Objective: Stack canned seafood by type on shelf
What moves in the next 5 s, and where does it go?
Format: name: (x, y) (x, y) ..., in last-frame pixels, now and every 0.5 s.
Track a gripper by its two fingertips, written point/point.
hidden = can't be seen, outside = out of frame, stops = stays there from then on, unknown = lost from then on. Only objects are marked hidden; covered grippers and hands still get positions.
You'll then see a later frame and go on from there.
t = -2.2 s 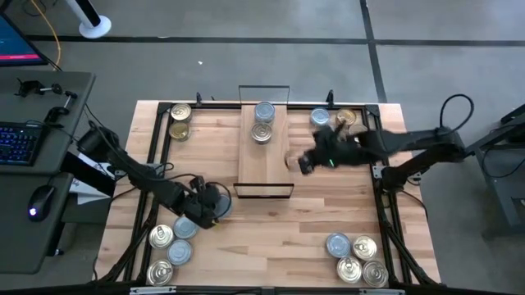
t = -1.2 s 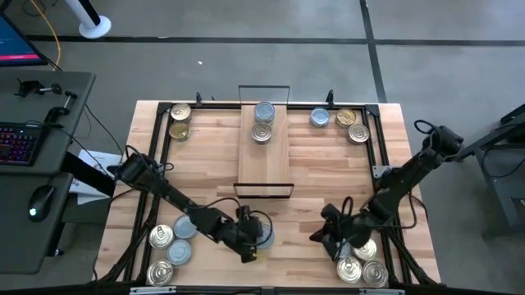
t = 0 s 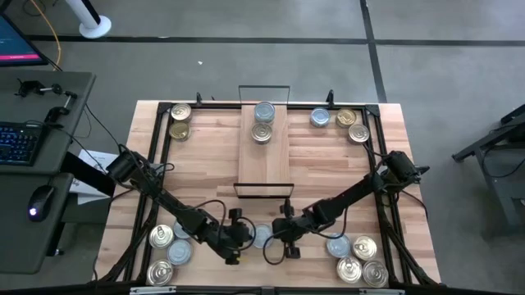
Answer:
robot's left gripper: (251, 238)/(251, 238) (246, 240)/(246, 240) (245, 243)/(245, 243) (254, 243)/(254, 243) (252, 245)/(252, 245) (233, 225)/(233, 225) (233, 220)/(233, 220) (234, 220)/(234, 220) (227, 195)/(227, 195) (224, 190)/(224, 190) (216, 178)/(216, 178)
robot's right gripper: (275, 238)/(275, 238) (264, 243)/(264, 243) (268, 239)/(268, 239) (262, 225)/(262, 225) (270, 218)/(270, 218) (268, 242)/(268, 241) (273, 243)/(276, 226) (272, 242)/(275, 223) (280, 244)/(282, 238) (332, 232)/(335, 227) (321, 158)/(326, 157)

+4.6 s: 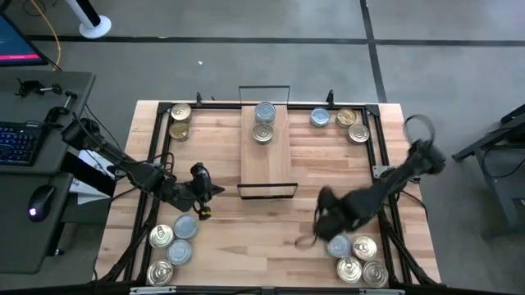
robot's left gripper: (224, 190)/(224, 190) (215, 170)/(215, 170) (219, 144)/(219, 144) (220, 142)/(220, 142) (221, 143)/(221, 143) (221, 141)/(221, 141) (220, 138)/(220, 138) (221, 138)/(221, 138) (222, 140)/(222, 140) (217, 136)/(217, 136) (221, 130)/(221, 130)
robot's right gripper: (334, 219)/(339, 214) (308, 147)/(312, 146) (271, 108)/(273, 111) (270, 107)/(272, 110) (266, 111)/(269, 114) (264, 110)/(269, 117) (263, 109)/(270, 116) (265, 111)/(273, 117) (259, 115)/(267, 121) (285, 129)/(294, 129) (346, 135)/(346, 135)

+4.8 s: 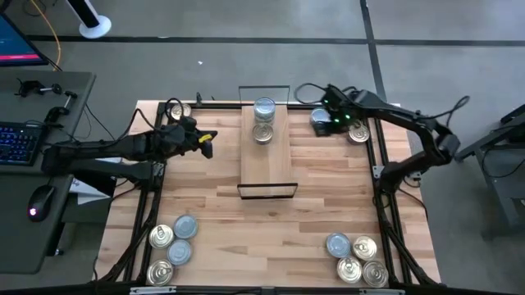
silver pull-tab can: (358, 134) hidden hidden (349, 136) (345, 137) stops
robot's left gripper: (217, 132)/(217, 132) (240, 130)/(240, 130) (246, 137)/(246, 137) (206, 119)/(206, 119) (192, 111)/(192, 111) (187, 111)/(187, 111) (203, 123)/(203, 123) (204, 161)/(204, 161) (207, 193)/(207, 193) (214, 230)/(214, 230) (241, 252)/(241, 252)
robot's right gripper: (324, 136)/(332, 134) (356, 132)/(356, 132) (357, 133)/(357, 133) (347, 136)/(347, 136) (325, 137)/(325, 137) (321, 141)/(321, 141) (318, 142)/(318, 142) (312, 144)/(312, 144) (299, 131)/(299, 131) (314, 120)/(314, 120) (330, 192)/(330, 192)

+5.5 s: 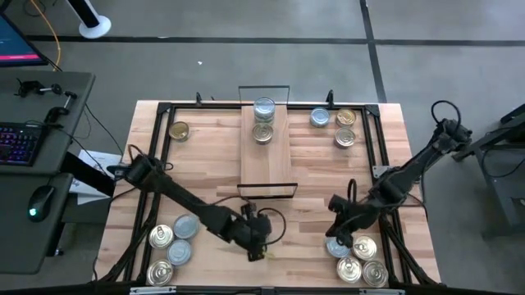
robot's left gripper: (265, 232)/(265, 232) (248, 235)/(248, 235) (251, 228)/(251, 228) (247, 232)/(247, 232) (251, 225)/(251, 225) (249, 227)/(249, 227) (248, 228)/(248, 228) (247, 232)/(247, 232) (251, 240)/(251, 240) (264, 241)/(264, 241) (232, 233)/(232, 233)
robot's right gripper: (326, 235)/(326, 235) (294, 242)/(294, 242) (282, 229)/(282, 229) (278, 223)/(278, 223) (274, 228)/(274, 228) (272, 228)/(272, 228) (262, 236)/(262, 236) (262, 234)/(262, 234) (279, 234)/(279, 234) (285, 239)/(285, 239) (266, 236)/(266, 222)

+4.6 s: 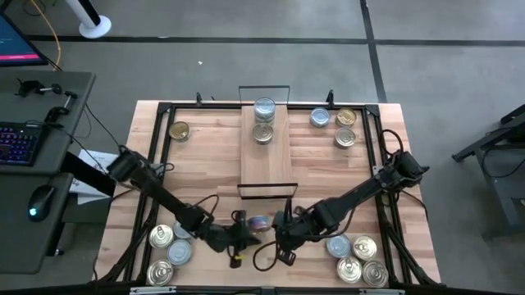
pull-tab can with blue-pink label: (258, 224) (259, 226) (259, 229) (260, 231) (269, 198) (279, 165) (288, 132) (274, 129) (262, 128) stops
robot's left gripper: (260, 242)/(260, 242) (228, 231)/(228, 231) (229, 230)/(229, 230) (234, 225)/(234, 225) (221, 201)/(221, 201) (214, 190)/(214, 190) (222, 161)/(222, 161) (225, 148)/(225, 148) (215, 142)/(215, 142) (210, 139)/(210, 139) (210, 139)/(210, 139)
robot's right gripper: (282, 240)/(282, 240) (266, 234)/(264, 217) (266, 232)/(260, 215) (266, 238)/(263, 228) (309, 252)/(309, 242) (328, 184)/(335, 179) (291, 132)/(294, 133) (269, 123)/(273, 126) (266, 125)/(271, 129) stops

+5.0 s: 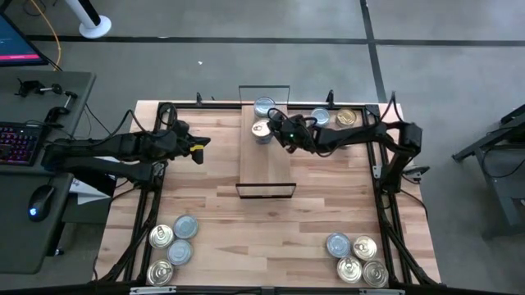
robot's left gripper: (210, 139)/(210, 139) (209, 137)/(209, 137) (214, 157)/(214, 157) (214, 189)/(214, 189) (217, 187)/(217, 187) (221, 180)/(221, 180) (224, 178)/(224, 178) (226, 179)/(226, 179) (225, 179)/(225, 179) (220, 161)/(220, 161) (215, 155)/(215, 155)
robot's right gripper: (267, 123)/(273, 132) (268, 123)/(273, 131) (269, 127)/(277, 132) (301, 146)/(311, 143) (335, 145)/(336, 145) (342, 120)/(342, 120) (343, 120)/(343, 120) (344, 118)/(344, 118) (344, 118)/(344, 118) (342, 119)/(342, 119) (340, 120)/(340, 120)

